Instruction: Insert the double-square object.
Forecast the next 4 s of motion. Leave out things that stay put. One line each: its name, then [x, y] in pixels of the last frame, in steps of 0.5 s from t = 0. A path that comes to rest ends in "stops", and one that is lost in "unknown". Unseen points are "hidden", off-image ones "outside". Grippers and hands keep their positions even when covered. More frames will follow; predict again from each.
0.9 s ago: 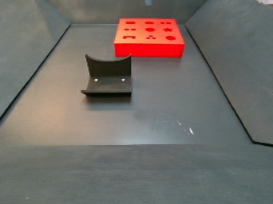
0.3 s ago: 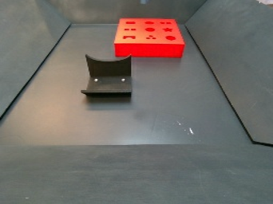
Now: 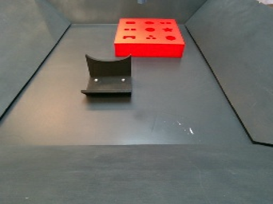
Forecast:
blue-gray double-square peg: [142, 2] [141, 2] [142, 2] [137, 3] [132, 3] [130, 8] [128, 11] [130, 13] [131, 14]

